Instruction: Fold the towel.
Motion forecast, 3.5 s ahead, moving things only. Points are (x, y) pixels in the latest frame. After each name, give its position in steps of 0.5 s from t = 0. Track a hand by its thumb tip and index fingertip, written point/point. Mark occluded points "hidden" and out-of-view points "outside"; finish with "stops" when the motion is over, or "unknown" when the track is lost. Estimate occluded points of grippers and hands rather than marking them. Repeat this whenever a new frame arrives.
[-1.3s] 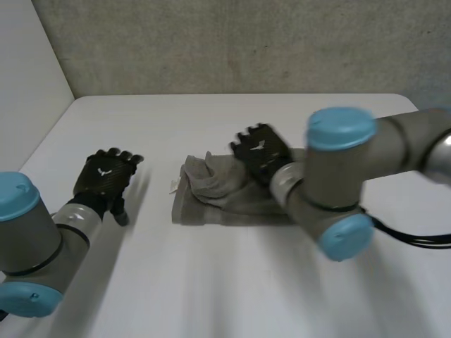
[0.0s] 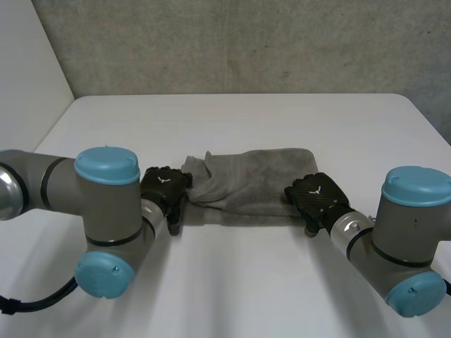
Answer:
gray towel: (246, 188) (246, 188) (247, 188) (248, 192) (280, 201) (243, 203) (247, 205) (249, 207)
left hand: (174, 232)/(189, 177) (183, 218)/(199, 168) (195, 213)/(207, 182) (179, 233)/(191, 199) (166, 224)/(178, 159) (193, 180)/(199, 113) (212, 186)/(221, 120) (223, 190)/(234, 124)
right hand: (311, 233)/(288, 192) (312, 233)/(290, 192) (315, 232)/(292, 192) (318, 227)/(297, 192) (338, 187)/(326, 163) (221, 234)/(210, 189) (268, 188)/(248, 131) (296, 161)/(271, 96)

